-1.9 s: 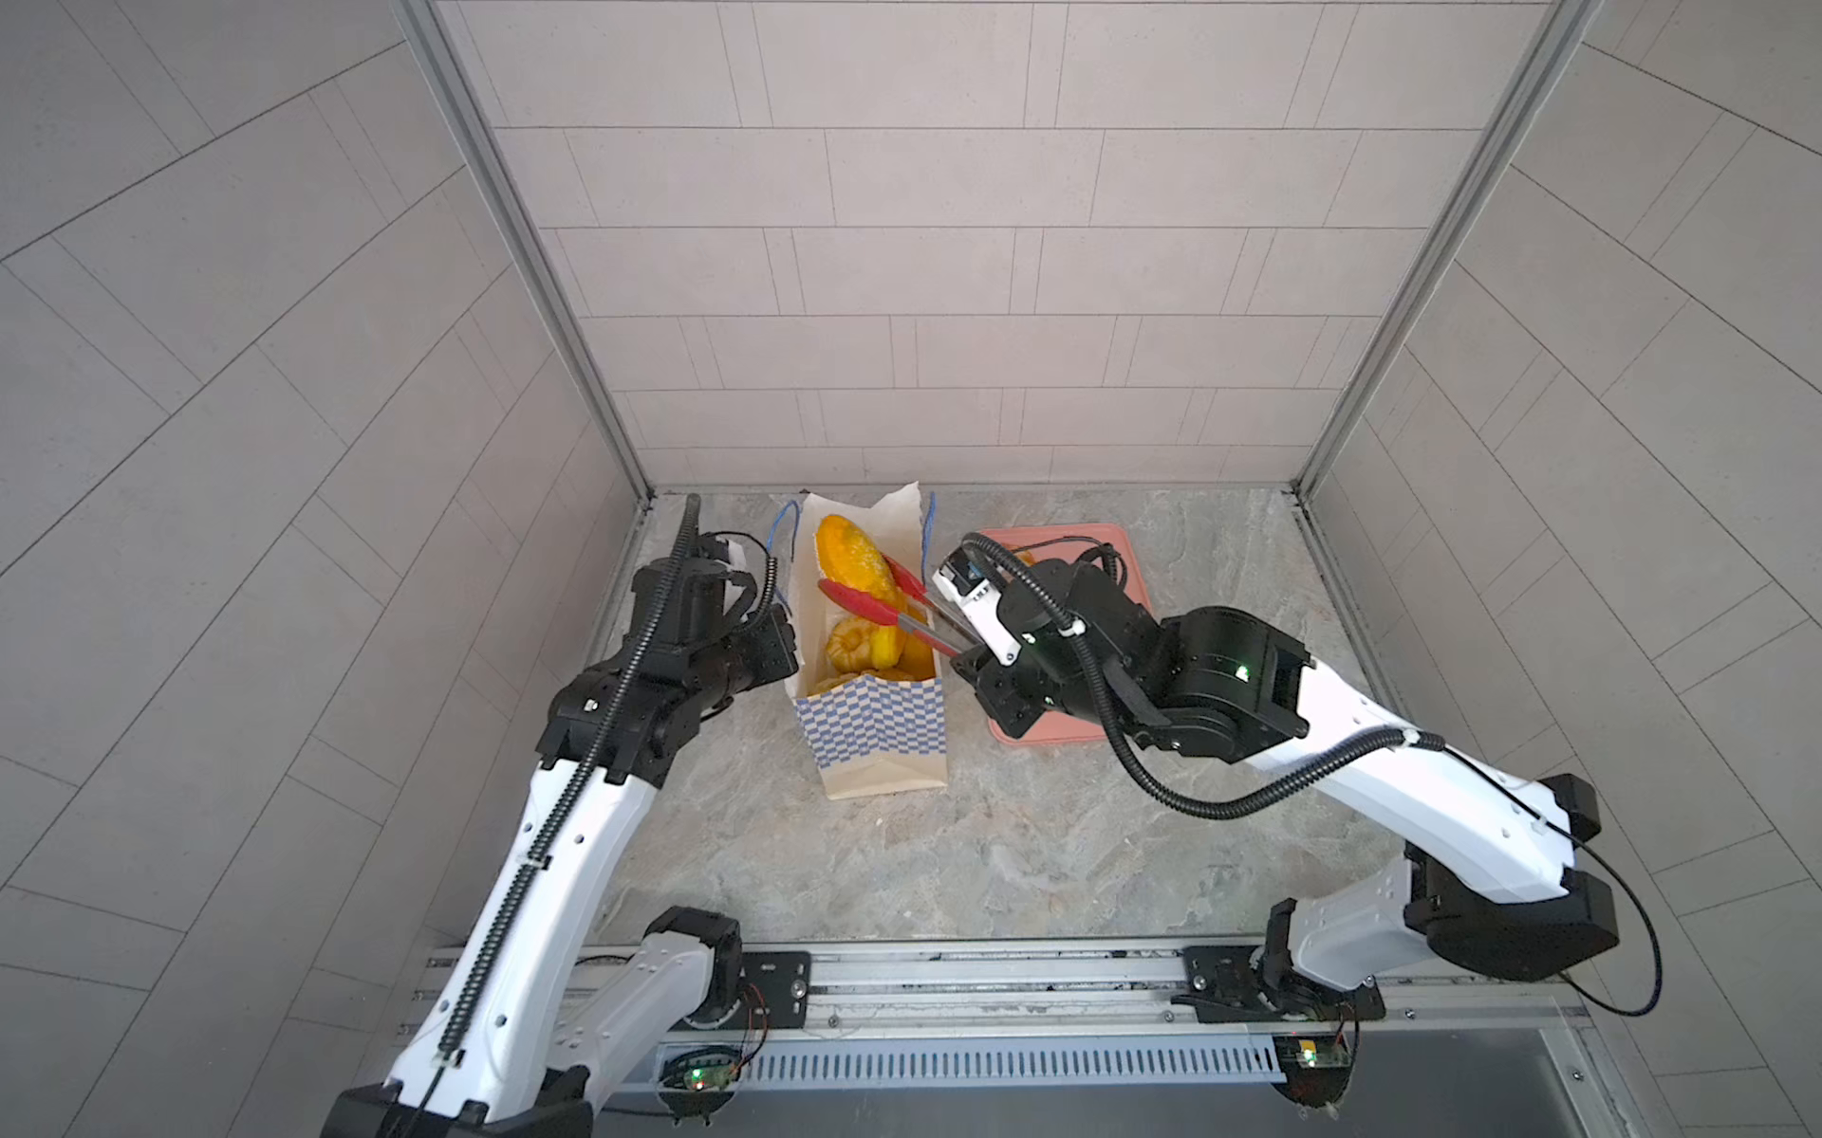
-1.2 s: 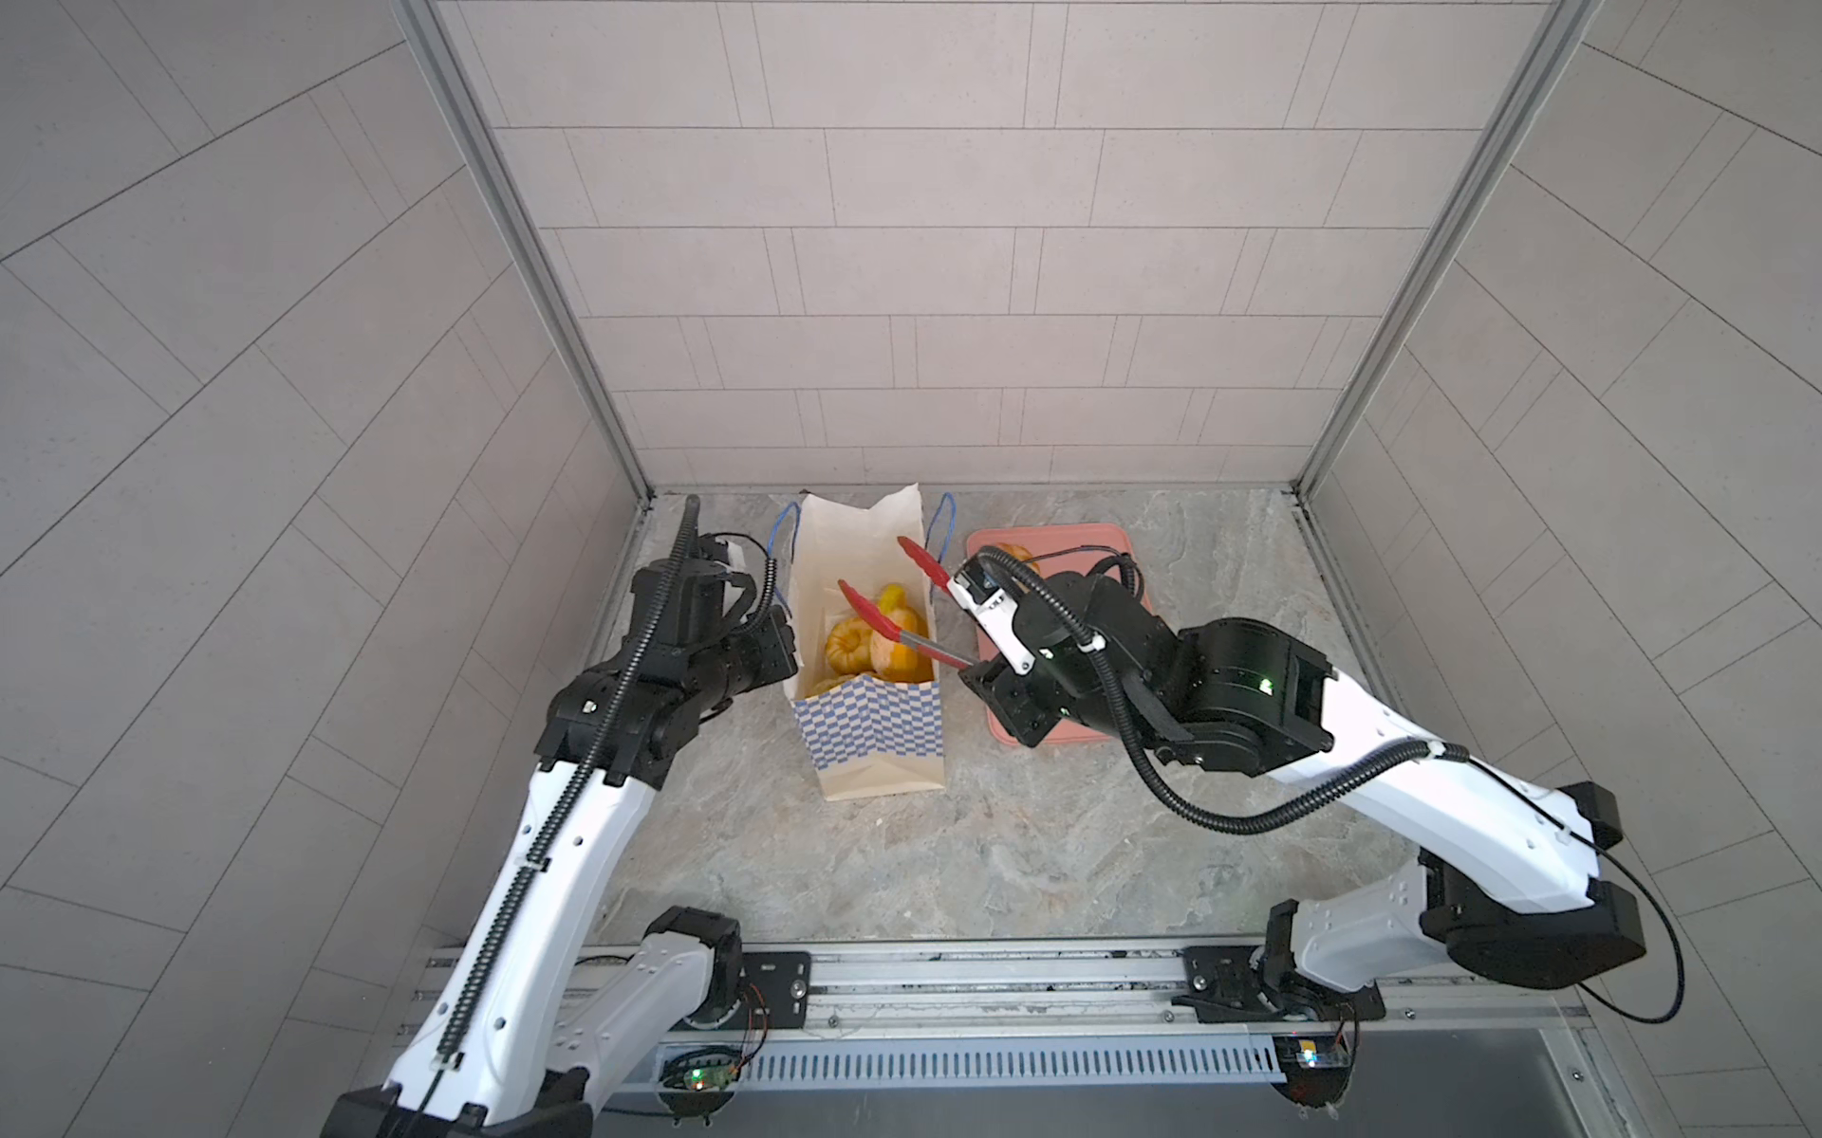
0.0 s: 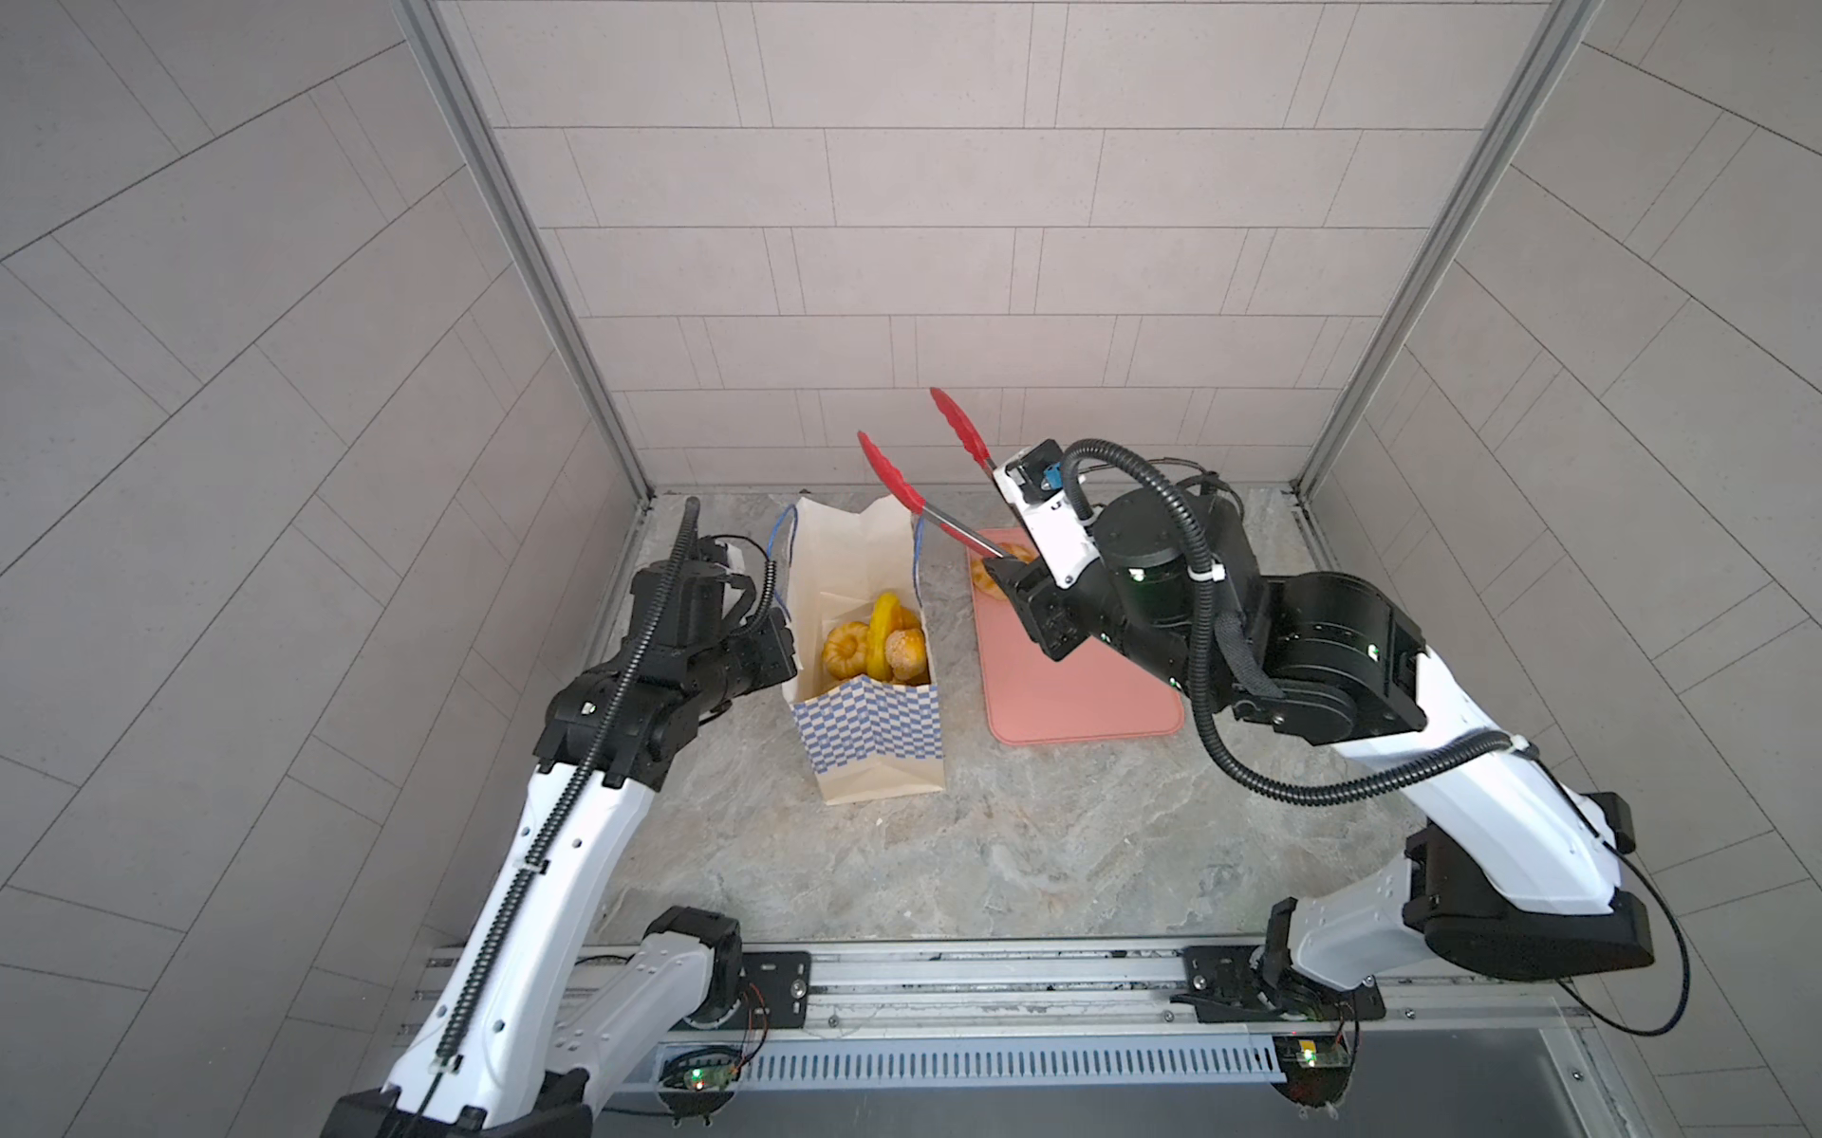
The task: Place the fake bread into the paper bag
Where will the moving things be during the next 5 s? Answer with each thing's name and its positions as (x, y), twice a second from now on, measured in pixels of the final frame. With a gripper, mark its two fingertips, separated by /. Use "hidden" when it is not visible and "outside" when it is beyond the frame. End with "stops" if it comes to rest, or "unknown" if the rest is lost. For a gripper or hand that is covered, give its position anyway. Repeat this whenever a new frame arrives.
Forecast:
twisted ring bread: (1005, 569) (1005, 569) (1005, 569) (1005, 569) (1005, 569) (1005, 569) (1007, 570) (1018, 559) (1039, 515) (1067, 452) (1077, 404)
red-tipped tongs: (954, 495) (1031, 489) (1069, 519) (1061, 561) (1045, 578) (1045, 583) (1048, 587) (1064, 581) (1093, 549) (1129, 501) (1148, 468)
right gripper: (988, 563)/(1025, 521) (1045, 533)/(1080, 508) (1071, 545)/(1102, 531) (1060, 576)/(1086, 563) (1042, 586)/(1068, 575) (1040, 591)/(1062, 578) (1045, 596)/(1061, 584) (1065, 589)/(1076, 581) (1097, 562)/(1109, 554) (1135, 526)/(1149, 518) (1155, 506)/(1173, 497)

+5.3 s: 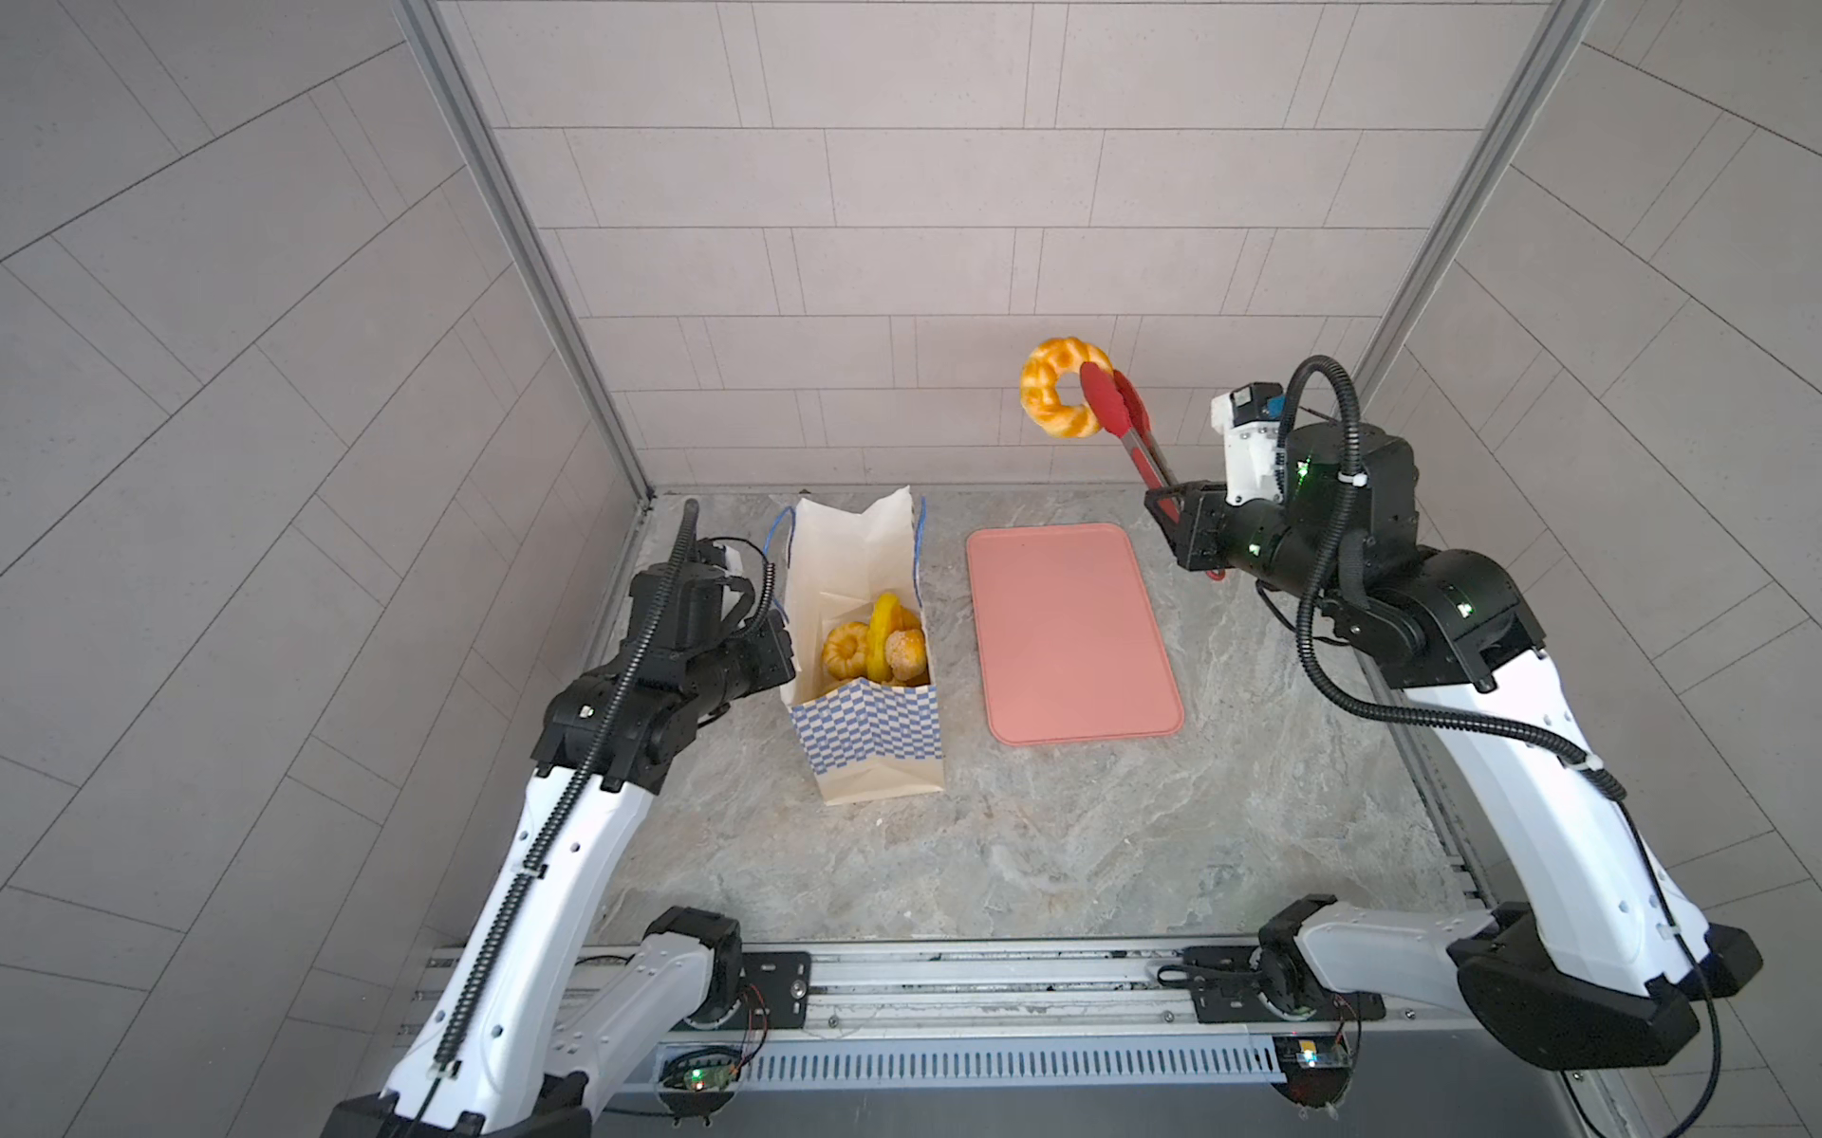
twisted ring bread: (1070, 387) (988, 407) (902, 444) (866, 482) (851, 526) (851, 550) (841, 582) (823, 623) stops
red-tipped tongs: (1144, 458) (1082, 478) (1005, 506) (954, 525) (922, 560) (915, 586) (914, 590) (914, 582) (944, 549) (1088, 471) (1226, 494)
left gripper: (783, 626)/(791, 632) (783, 626)/(791, 632) (783, 626)/(791, 632) (781, 628)/(789, 634) (780, 629)/(789, 634) (780, 629)/(789, 634) (777, 625)/(792, 633) (772, 619)/(799, 632) (765, 592)/(803, 604) (729, 519)/(767, 525) (679, 466)/(711, 477)
right gripper: (1153, 501)/(1173, 492) (1099, 526)/(1119, 512) (1036, 552)/(1056, 538) (993, 576)/(1011, 564) (965, 617)/(982, 603) (945, 644)/(962, 629) (936, 647)/(958, 629) (934, 639)/(966, 615) (965, 605)/(999, 580) (1096, 519)/(1130, 500) (1209, 511)/(1243, 509)

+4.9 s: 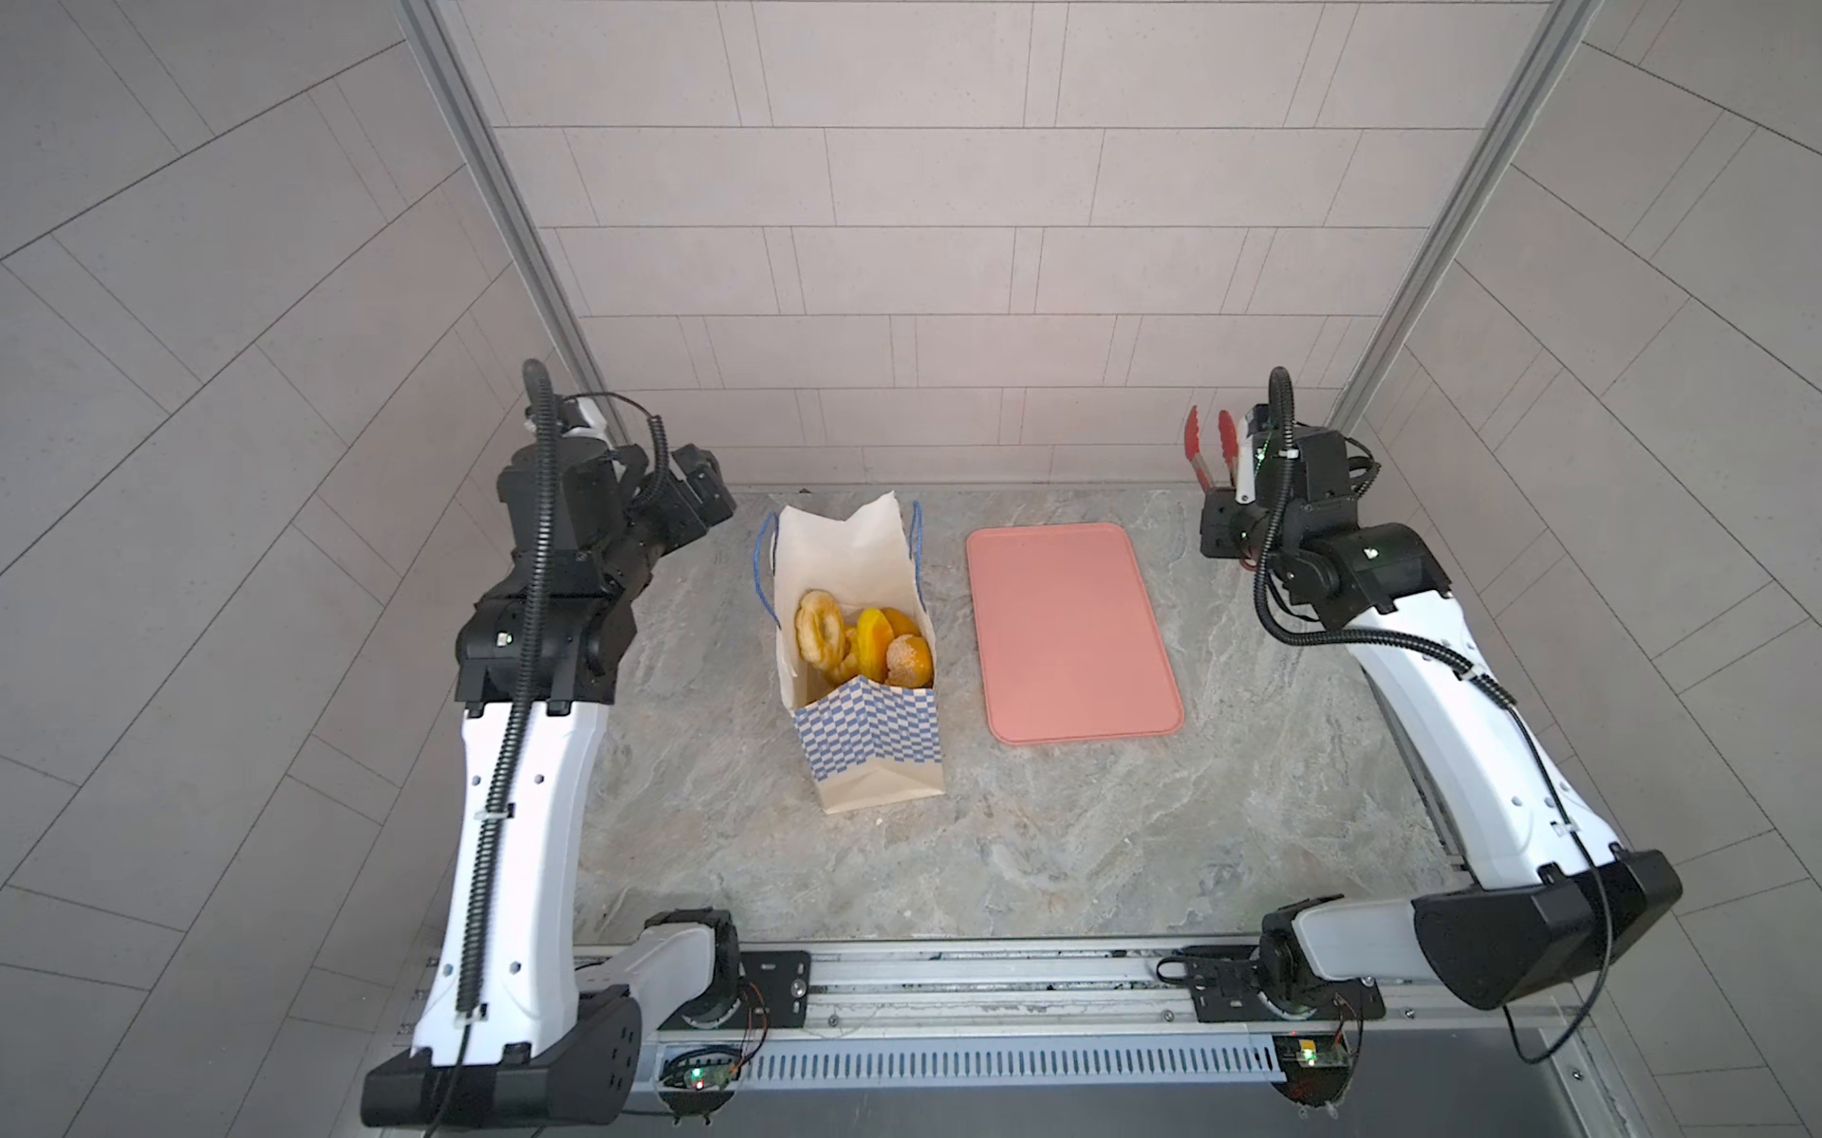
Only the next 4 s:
red-tipped tongs: (1227, 478) (1225, 550) (1229, 595) (1227, 625) stops
left gripper: (683, 455)/(715, 464) (668, 512)/(703, 532) (678, 575)/(712, 595) (678, 603)/(712, 623) (687, 611)/(721, 629) (701, 624)/(735, 636) (688, 660)/(760, 655) (686, 671)/(768, 665) (686, 658)/(769, 650)
right gripper: (1210, 501)/(1244, 498) (1205, 550)/(1242, 547) (1206, 584)/(1248, 582) (1200, 614)/(1254, 616) (1217, 593)/(1283, 596) (1229, 615)/(1297, 623) (1208, 662)/(1276, 668) (1187, 674)/(1258, 677) (1182, 649)/(1253, 652)

